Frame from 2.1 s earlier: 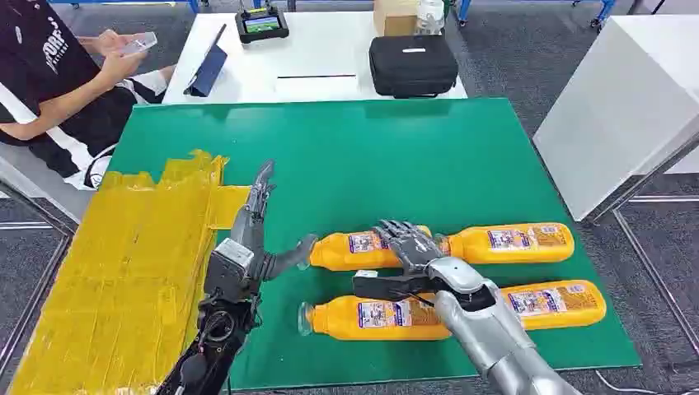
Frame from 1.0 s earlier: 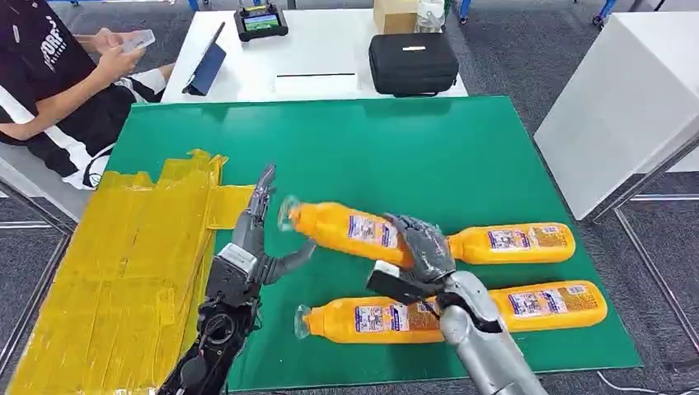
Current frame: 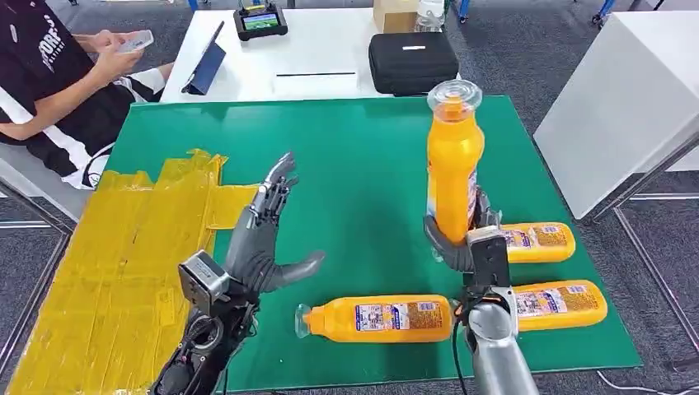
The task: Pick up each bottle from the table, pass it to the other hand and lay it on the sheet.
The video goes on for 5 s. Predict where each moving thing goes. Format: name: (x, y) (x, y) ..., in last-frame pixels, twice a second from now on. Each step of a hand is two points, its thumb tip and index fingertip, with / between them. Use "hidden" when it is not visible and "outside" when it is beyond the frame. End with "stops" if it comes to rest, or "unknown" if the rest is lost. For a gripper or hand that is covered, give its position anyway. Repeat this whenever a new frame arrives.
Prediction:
orange bottle: (454, 172) (351, 193) (307, 210) (289, 215) (280, 206) (268, 197) (238, 201) (185, 227) (154, 246) (161, 245) (168, 245)
left robot hand: (323, 255)/(291, 154) (326, 252)/(297, 152) (325, 245)/(303, 154) (320, 237)/(308, 161) (308, 222)/(293, 166) (286, 215)/(271, 167) (250, 223)/(236, 173) (211, 240)/(193, 197) (196, 250)/(171, 209) (217, 241)/(192, 196) (238, 233)/(212, 184)
right robot hand: (427, 219)/(477, 190) (359, 244)/(387, 191) (331, 257)/(347, 197) (322, 266)/(336, 201) (322, 269)/(343, 198) (329, 268)/(357, 194) (345, 265)/(382, 191) (358, 263)/(399, 189) (360, 266)/(396, 192) (357, 280)/(380, 205) (354, 293)/(364, 218)

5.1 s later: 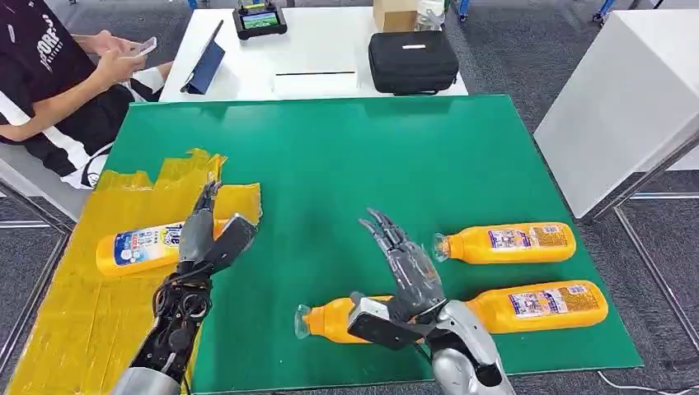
orange bottle: (169, 244) (169, 244) (191, 168) (190, 69) (201, 73) stops
orange bottle: (378, 318) (378, 318) (378, 318) (380, 311) (382, 287) (401, 221) (415, 201) (355, 212) (335, 219) (324, 226) (312, 220)
left robot hand: (242, 231)/(216, 181) (251, 241)/(213, 182) (249, 245)/(210, 187) (249, 249)/(209, 190) (255, 249)/(215, 187) (285, 255)/(254, 183) (327, 261)/(299, 186) (343, 257)/(307, 193) (347, 255)/(325, 197) (347, 254)/(345, 201) (338, 246)/(325, 198)
right robot hand: (354, 296)/(360, 220) (371, 355)/(355, 288) (388, 345)/(384, 279) (393, 338)/(390, 275) (399, 318)/(403, 268) (404, 267)/(433, 222) (396, 247)/(440, 211) (354, 262)/(381, 210) (338, 271)/(361, 216) (329, 278)/(352, 225) (327, 279)/(352, 223)
human hand on the left: (124, 52)/(145, 58) (142, 160)/(154, 145) (164, 145)/(166, 184) (190, 87)/(213, 96) (189, 88)/(208, 96) (164, 60)/(172, 69) (168, 61)/(175, 68) (146, 56)/(158, 60) (134, 53)/(150, 56) (123, 49)/(144, 55) (121, 50)/(143, 54)
human hand on the right: (122, 41)/(142, 46) (112, 31)/(143, 43) (114, 31)/(146, 41) (113, 31)/(148, 42) (112, 30)/(144, 41) (112, 29)/(145, 40) (112, 30)/(143, 41) (112, 31)/(142, 41) (115, 35)/(141, 41) stops

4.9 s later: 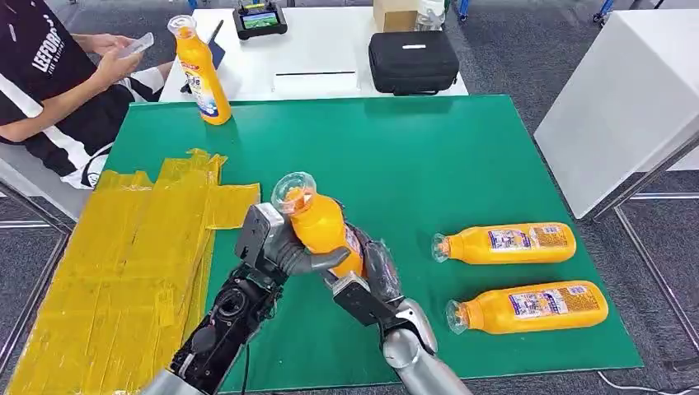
orange bottle: (322, 226) (273, 199) (204, 202) (178, 218) (191, 222) (204, 224) (208, 226) (208, 226) (208, 226) (194, 184) (169, 111)
left robot hand: (347, 252)/(339, 203) (300, 221)/(270, 179) (234, 219)/(209, 175) (208, 233)/(198, 188) (211, 242)/(203, 189) (216, 250)/(207, 191) (222, 244)/(200, 185) (227, 229)/(183, 169) (235, 222)/(181, 162) (243, 225)/(194, 168) (249, 227)/(202, 172)
right robot hand: (327, 277)/(351, 225) (328, 284)/(358, 216) (360, 286)/(396, 216) (382, 284)/(422, 213) (390, 280)/(429, 209) (393, 277)/(430, 207) (417, 274)/(441, 206) (454, 271)/(460, 205) (485, 273)/(484, 213) (500, 279)/(506, 225) (508, 274)/(516, 220)
human hand on the left: (120, 50)/(143, 55) (124, 49)/(140, 54) (124, 49)/(142, 54) (121, 48)/(147, 53) (119, 47)/(148, 52) (118, 46)/(147, 51) (120, 47)/(144, 53) (124, 49)/(139, 56) (144, 111)/(145, 127) (153, 160)/(159, 193) (142, 105)/(169, 135)
human hand on the right: (118, 38)/(138, 41) (118, 38)/(137, 41) (117, 38)/(137, 42) (116, 38)/(138, 41) (115, 36)/(139, 39) (115, 36)/(139, 38) (113, 35)/(138, 38) (110, 32)/(136, 37) stops

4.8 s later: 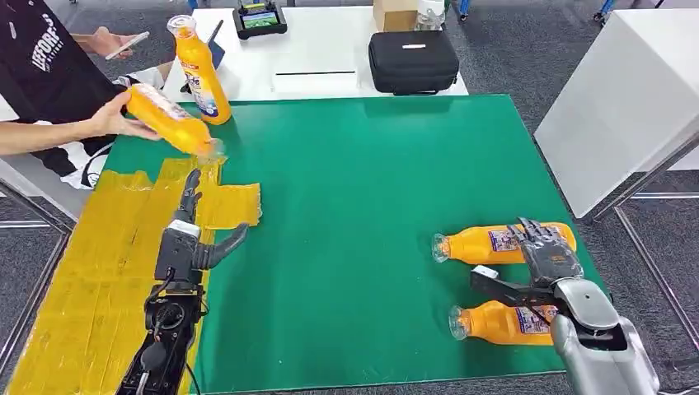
orange bottle: (173, 120) (163, 97) (163, 95) stops
orange bottle: (507, 243) (507, 243) (502, 238) (497, 232) (487, 225) (451, 208) (409, 196) (344, 199) (294, 214) (274, 223) (271, 224)
left robot hand: (246, 226)/(198, 170) (253, 229)/(209, 175) (259, 231)/(216, 177) (264, 232)/(223, 178) (274, 236)/(236, 180) (302, 250)/(274, 178) (325, 261)/(306, 177) (332, 260)/(307, 179) (327, 260)/(298, 175) (317, 262)/(294, 179) (310, 259)/(301, 207)
right robot hand: (505, 278)/(509, 226) (513, 268)/(525, 211) (515, 263)/(524, 209) (516, 258)/(523, 208) (506, 250)/(515, 206) (449, 237)/(478, 199) (393, 230)/(436, 197) (337, 239)/(374, 198) (301, 259)/(327, 206) (288, 269)/(310, 214) (287, 271)/(311, 216)
human hand on the left: (128, 95)/(159, 136) (164, 120)/(183, 132) (147, 94)/(166, 105) (131, 69)/(148, 78) (118, 48)/(133, 57) stops

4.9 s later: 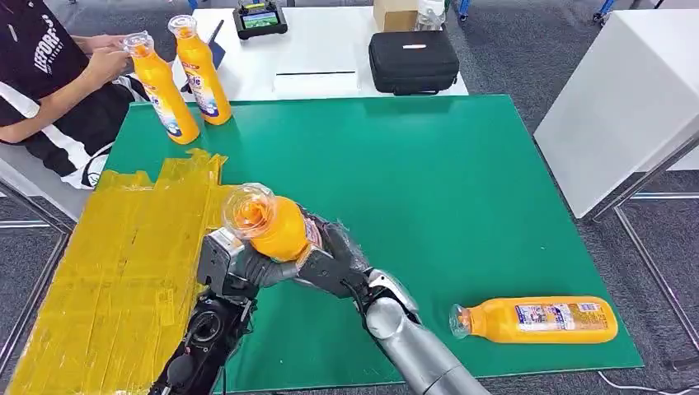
orange bottle: (271, 224) (271, 225) (236, 205) (229, 215) (205, 231) (206, 233) (207, 234) (208, 235) (208, 224) (197, 118) (201, 117)
left robot hand: (310, 259)/(300, 207) (311, 259)/(303, 206) (278, 229)/(253, 188) (234, 240)/(233, 187) (218, 249)/(213, 203) (220, 252)/(218, 202) (221, 255)/(222, 200) (238, 245)/(211, 173) (242, 226)/(191, 151) (240, 226)/(187, 152) (243, 228)/(191, 155)
right robot hand: (286, 271)/(310, 216) (293, 273)/(317, 215) (349, 264)/(368, 193) (382, 259)/(400, 184) (378, 266)/(403, 182) (375, 264)/(399, 180) (372, 263)/(396, 179) (375, 260)/(401, 179) (395, 286)/(406, 203) (457, 310)/(448, 249) (496, 328)/(498, 269)
human hand on the left: (118, 48)/(132, 56) (118, 49)/(133, 57) (118, 49)/(133, 57) (118, 48)/(133, 57) (119, 49)/(133, 58) (114, 60)/(124, 69) (109, 72)/(115, 81) (154, 185)/(142, 214) (167, 188)/(156, 226) (180, 134)/(212, 163) (188, 137)/(218, 161)

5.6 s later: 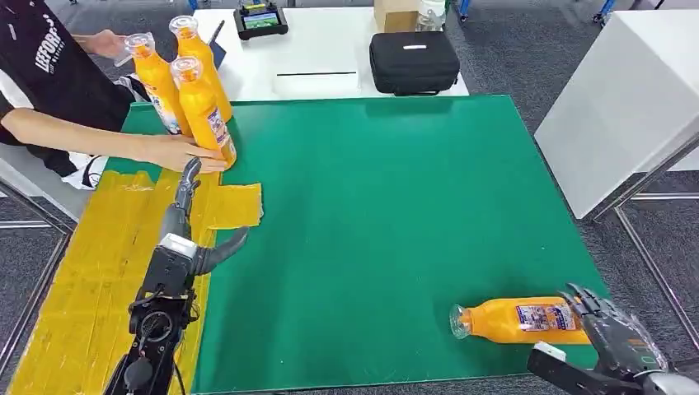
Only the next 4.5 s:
orange bottle: (205, 116) (217, 106) stops
orange bottle: (536, 320) (536, 320) (542, 319) (540, 313) (514, 284) (480, 251) (435, 225) (390, 199) (349, 207) (328, 213)
left robot hand: (246, 230)/(197, 159) (249, 230)/(200, 159) (254, 234)/(208, 164) (259, 235)/(214, 167) (263, 238)/(219, 170) (270, 240)/(228, 171) (287, 243)/(251, 170) (305, 245)/(275, 168) (310, 246)/(280, 169) (311, 249)/(281, 170)
right robot hand: (543, 349)/(559, 294) (546, 347)/(564, 296) (559, 347)/(573, 294) (562, 340)/(572, 293) (528, 313)/(539, 267) (482, 283)/(496, 239) (421, 260)/(445, 225) (360, 237)/(393, 212) (324, 248)/(366, 218) (308, 260)/(354, 223)
human hand on the left: (197, 141)/(225, 158) (203, 139)/(230, 152) (132, 70)/(143, 79) (120, 50)/(133, 60) stops

